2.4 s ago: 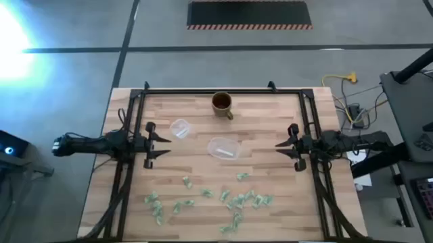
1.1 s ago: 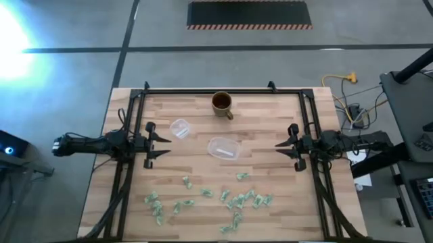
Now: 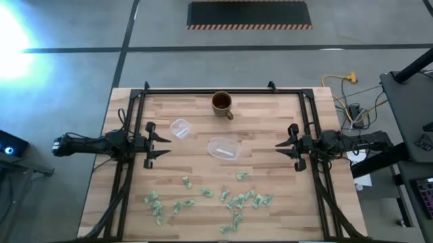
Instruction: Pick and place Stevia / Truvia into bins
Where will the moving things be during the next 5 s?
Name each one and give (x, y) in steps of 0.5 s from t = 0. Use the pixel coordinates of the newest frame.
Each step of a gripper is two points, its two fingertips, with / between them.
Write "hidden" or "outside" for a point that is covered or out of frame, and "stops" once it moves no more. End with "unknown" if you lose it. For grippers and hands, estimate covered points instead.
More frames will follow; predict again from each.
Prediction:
robot's left gripper: (172, 143)/(172, 151) (172, 143)/(172, 151) (172, 143)/(172, 151) (172, 143)/(172, 151) (172, 143)/(172, 151) (172, 143)/(172, 151) (172, 143)/(172, 151) (170, 140)/(170, 147) (168, 137)/(168, 145) (173, 142)/(173, 150) (181, 145)/(180, 153)

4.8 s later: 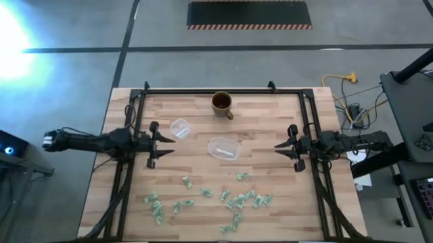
green sweetener packet: (187, 182) (187, 182) (187, 182) (187, 182) (187, 182) hidden hidden hidden (216, 146) (216, 148) (217, 150)
robot's left gripper: (177, 143)/(176, 151) (189, 157)/(187, 164) (194, 170)/(191, 176) (190, 175)/(187, 182) (188, 177)/(186, 184) (188, 179)/(186, 184) (191, 180)/(191, 180) (211, 159)/(211, 159) (214, 144)/(214, 145) (220, 144)/(220, 145) (220, 142)/(220, 148)

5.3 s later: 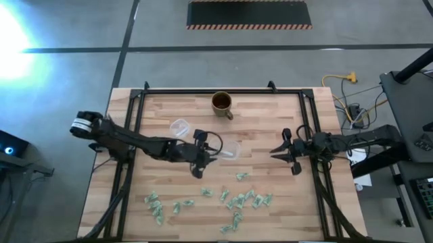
green sweetener packet: (242, 176) (242, 176) (242, 176) (242, 176) (242, 176) (242, 176) (241, 174) (234, 164) (227, 148) (227, 149) (226, 151)
robot's left gripper: (217, 150)/(216, 157) (204, 152)/(203, 159) (191, 159)/(190, 166) (187, 160)/(186, 167) (188, 159)/(187, 166) (188, 159)/(187, 166) (188, 159)/(187, 166) (188, 159)/(187, 166) (188, 159)/(187, 166) (188, 159)/(187, 166) (186, 167)/(184, 174)
robot's right gripper: (270, 156)/(270, 153) (264, 156)/(264, 153) (247, 169)/(247, 166) (246, 175)/(246, 173) (247, 177)/(246, 174) (246, 177)/(246, 175) (245, 173)/(245, 173) (237, 162)/(237, 162) (231, 148)/(231, 148) (231, 149)/(231, 147) (231, 156)/(231, 150)

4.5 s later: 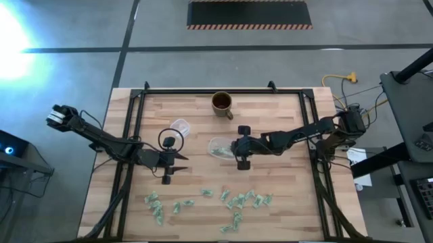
robot's left gripper: (188, 159)/(187, 166) (186, 167)/(184, 174) (176, 175)/(176, 180) (161, 186)/(162, 190) (151, 189)/(152, 193) (150, 187)/(153, 195) (150, 190)/(153, 199) (151, 191)/(153, 200) (152, 196)/(152, 197) (163, 189)/(163, 189) (191, 170)/(191, 170)
robot's right gripper: (231, 149)/(231, 147) (231, 156)/(231, 150) (232, 161)/(231, 156) (234, 165)/(233, 161) (234, 167)/(233, 163) (236, 166)/(235, 162) (243, 172)/(242, 168) (248, 171)/(247, 168) stops

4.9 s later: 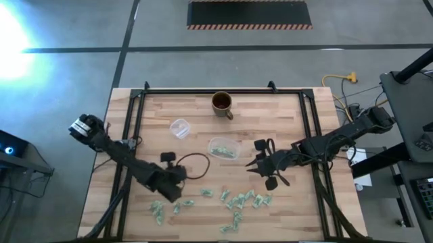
green sweetener packet: (249, 195) (249, 195) (249, 195) (249, 195) (249, 195) (249, 195) (249, 195) (249, 195) (249, 195) (248, 194) (244, 180)
robot's left gripper: (184, 172)/(184, 172) (212, 155)/(212, 155) (221, 145)/(221, 145) (223, 143)/(223, 147) (221, 144)/(221, 151) (208, 158)/(207, 166) (200, 158)/(200, 165) stops
robot's right gripper: (247, 169)/(247, 167) (248, 170)/(247, 167) (248, 168)/(248, 165) (249, 168)/(248, 165) (250, 169)/(250, 166) (249, 189)/(248, 186) (245, 199)/(244, 197) (246, 200)/(245, 195) (247, 197)/(246, 193) (246, 195)/(246, 195) (242, 181)/(242, 181)

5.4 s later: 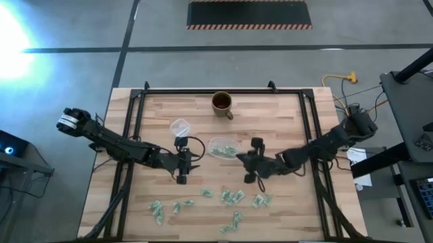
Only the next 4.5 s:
green sweetener packet: (237, 155) (229, 145) (229, 149) stops
green sweetener packet: (206, 192) (206, 192) (206, 192) (206, 192) (206, 192) (206, 192) (206, 191) (210, 178) (216, 163) (221, 147)
robot's left gripper: (199, 156)/(199, 164) (200, 156)/(200, 164) (200, 157)/(199, 164) (200, 175)/(199, 182) (206, 184)/(204, 191) (206, 187)/(204, 194) (204, 190)/(204, 190) (215, 167)/(215, 167) (217, 141)/(217, 141) (218, 140)/(218, 144)
robot's right gripper: (237, 154)/(237, 154) (229, 145)/(229, 145) (229, 148)/(230, 144) (233, 162)/(232, 156) (243, 174)/(242, 169) (245, 176)/(244, 172) stops

